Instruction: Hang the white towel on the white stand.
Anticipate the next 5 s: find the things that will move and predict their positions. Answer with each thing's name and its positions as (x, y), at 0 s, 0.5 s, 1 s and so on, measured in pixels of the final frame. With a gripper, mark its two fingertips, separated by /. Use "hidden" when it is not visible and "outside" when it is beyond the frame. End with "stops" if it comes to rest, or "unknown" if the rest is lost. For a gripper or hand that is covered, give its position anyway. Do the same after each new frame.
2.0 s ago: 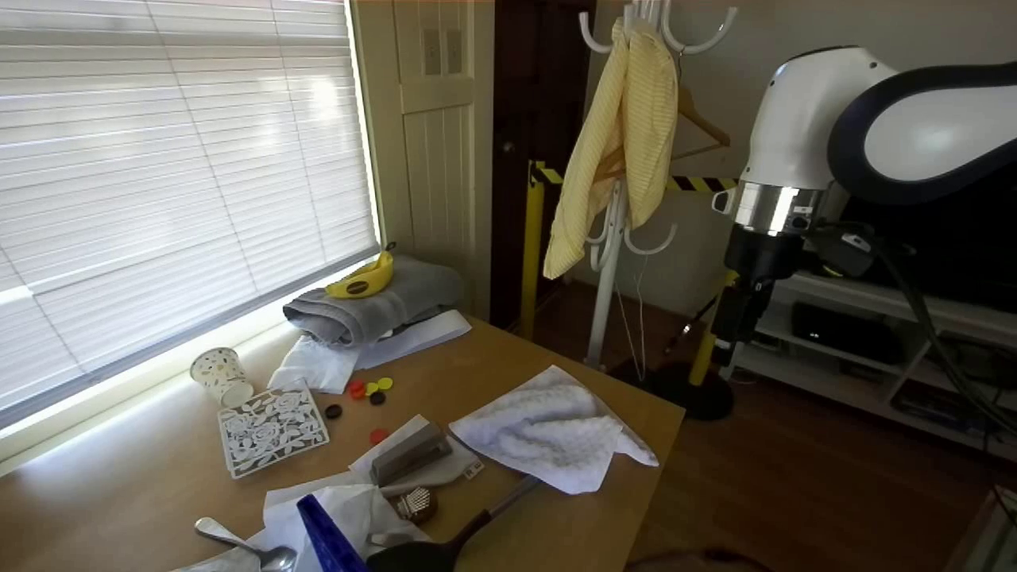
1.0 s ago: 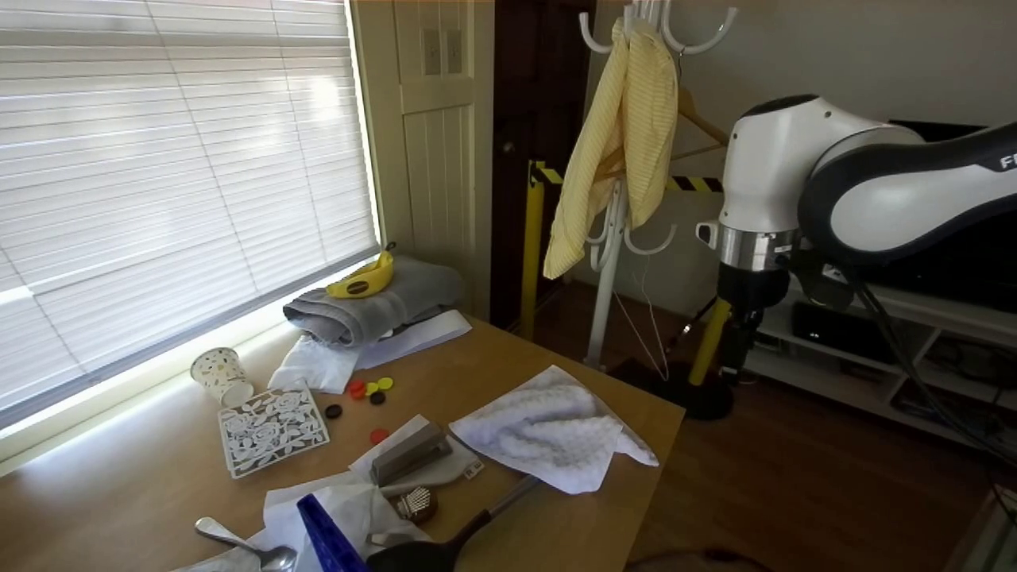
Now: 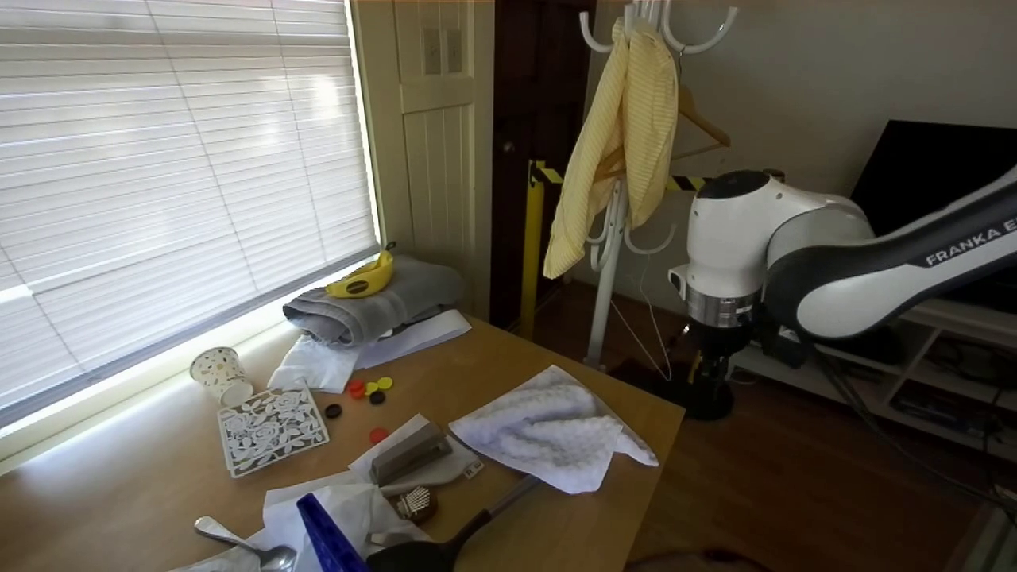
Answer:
white towel: (553, 429) (553, 429) (553, 429) (553, 429) (553, 429) (553, 429) (553, 429) (553, 429) (553, 427) (554, 429) (569, 417)
gripper: (718, 372)/(703, 410) (677, 395)/(668, 435) (650, 415)/(650, 455) (647, 435)/(647, 475) (652, 445)/(650, 461) (648, 453)/(648, 454) (649, 443)/(646, 464) (647, 427)/(641, 460) (644, 437)/(642, 449) (647, 440)/(647, 443) (630, 388)/(630, 391)

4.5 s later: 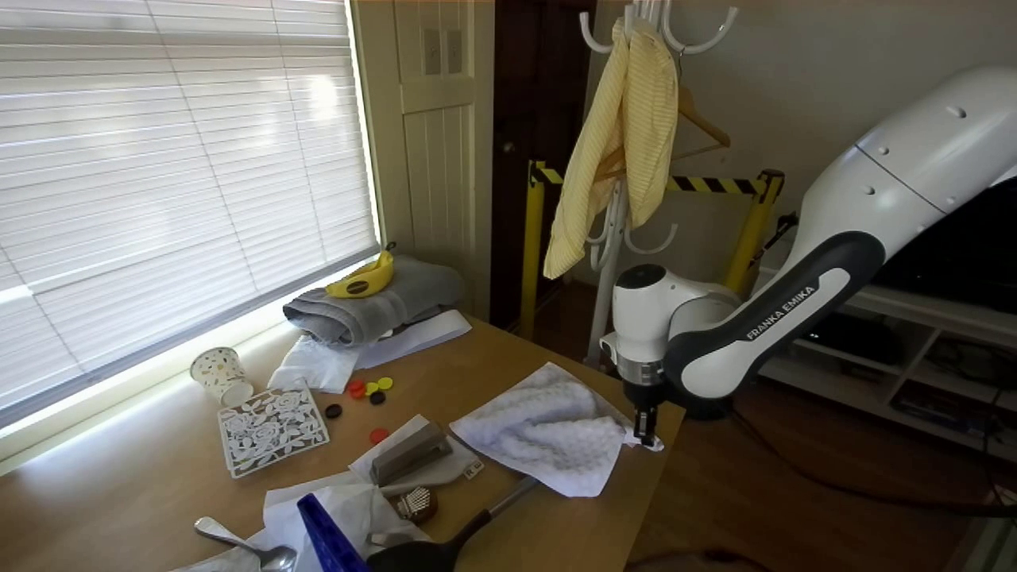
white towel: (555, 429) (570, 416) (586, 402) (609, 368) (637, 320) (651, 289) (636, 298) (615, 306) (604, 301) (606, 295) (598, 288)
gripper: (647, 439)/(647, 442) (628, 382)/(628, 385) (633, 324)/(632, 327) (618, 286)/(617, 288) (655, 223)/(652, 224) (690, 220)/(687, 221) (671, 223)/(669, 223) (638, 239)/(637, 239) (639, 231)/(637, 231) (631, 225)/(629, 224) (614, 228)/(612, 228)

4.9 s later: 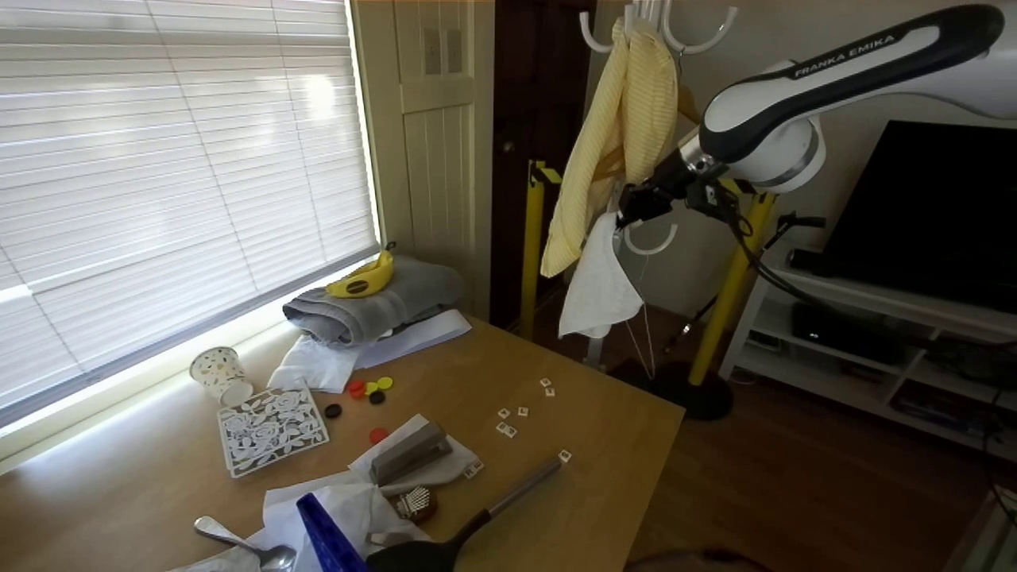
white towel: (599, 288) (587, 288) (577, 286) (580, 276) (584, 276) (588, 277) (593, 278) (597, 276) stops
gripper: (616, 228)/(614, 227) (599, 227)/(597, 226) (599, 229)/(597, 229) (605, 226)/(603, 225) (618, 225)/(615, 225) (630, 241)/(628, 241) (651, 262)/(648, 262) (660, 279)/(657, 279) (668, 290)/(665, 290) (674, 296)/(671, 296) (683, 297)/(672, 299)

